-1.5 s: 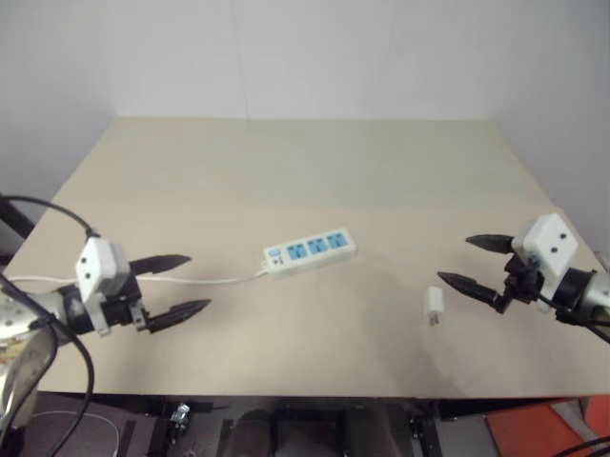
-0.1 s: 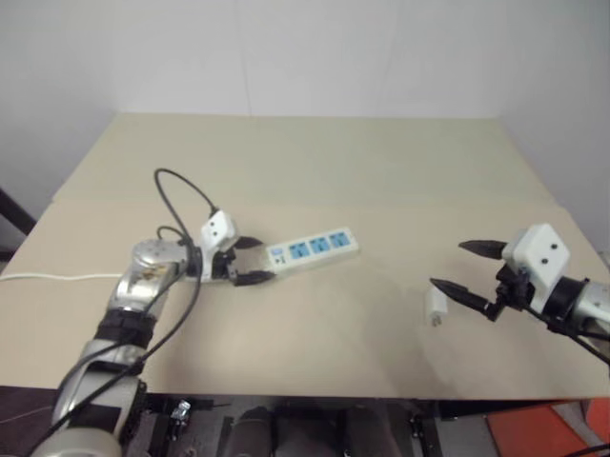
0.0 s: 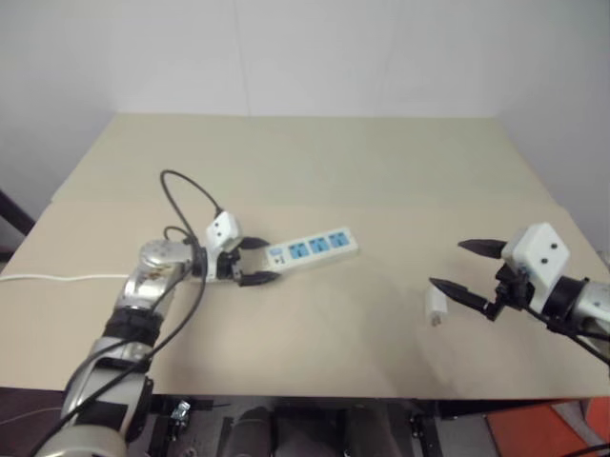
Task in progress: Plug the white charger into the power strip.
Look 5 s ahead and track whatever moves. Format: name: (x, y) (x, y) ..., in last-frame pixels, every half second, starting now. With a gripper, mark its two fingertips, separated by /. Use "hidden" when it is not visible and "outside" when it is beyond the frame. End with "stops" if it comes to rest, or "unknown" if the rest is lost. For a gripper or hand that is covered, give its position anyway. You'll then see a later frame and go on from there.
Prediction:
white power strip with blue sockets: (311, 251) (311, 251) (311, 251) (322, 268) (305, 311) (319, 310) (320, 310) stops
white charger: (436, 304) (436, 304) (436, 304) (437, 303) (437, 303) (437, 303) (438, 303) (441, 303) (441, 303) (441, 303) (438, 292)
left gripper: (271, 244)/(281, 275) (276, 246)/(287, 275) (281, 248)/(294, 275) (289, 259)/(300, 290) (271, 294)/(275, 332) (285, 292)/(289, 331) (287, 291)/(291, 329) stops
right gripper: (457, 244)/(428, 278) (456, 238)/(426, 274) (454, 231)/(423, 269) (466, 219)/(437, 259) (452, 228)/(436, 273) (454, 222)/(465, 268) (432, 229)/(449, 231) (437, 270)/(474, 267) (430, 288)/(468, 289) (417, 300)/(454, 302) (419, 289)/(445, 292)

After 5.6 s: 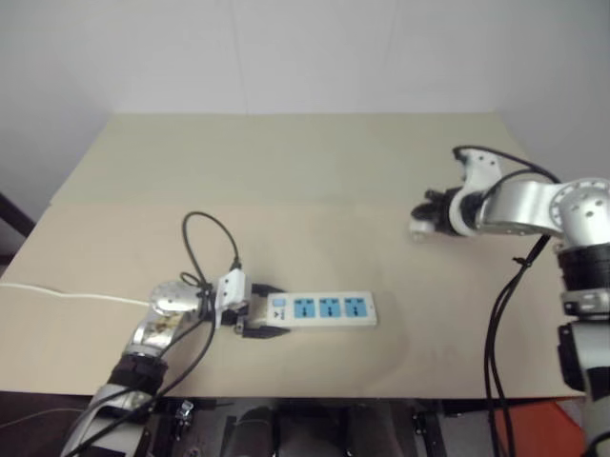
white power strip with blue sockets: (322, 309) (311, 308) stops
white charger: (421, 225) (436, 169) (400, 156) (336, 233) (294, 280) (288, 285) (285, 288) (291, 291) (291, 298) stops
left gripper: (287, 292)/(291, 330) (277, 291)/(281, 330) (274, 291)/(278, 330) (274, 291)/(278, 330) (274, 291)/(278, 329) (275, 291)/(279, 329) (276, 291)/(279, 330) (276, 291)/(280, 330) (275, 295)/(280, 333) stops
right gripper: (426, 193)/(412, 213) (447, 152)/(433, 157) (408, 145)/(390, 150) (332, 219)/(323, 236) (289, 268)/(280, 286) (283, 271)/(274, 289) (280, 275)/(272, 293) (285, 279)/(278, 297) (285, 286)/(278, 305) (285, 285)/(280, 306) (285, 284)/(283, 310)

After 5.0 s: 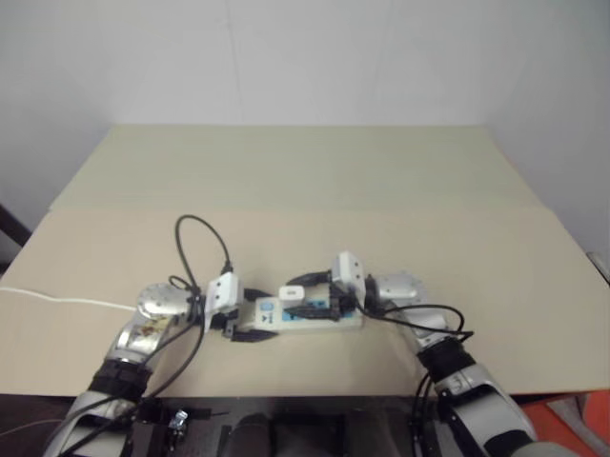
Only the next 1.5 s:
left gripper: (274, 296)/(279, 334) (274, 287)/(276, 330) (244, 282)/(245, 330) (210, 286)/(214, 336)
right gripper: (285, 284)/(283, 310) (303, 277)/(300, 314) (350, 271)/(346, 311) (405, 263)/(396, 305)

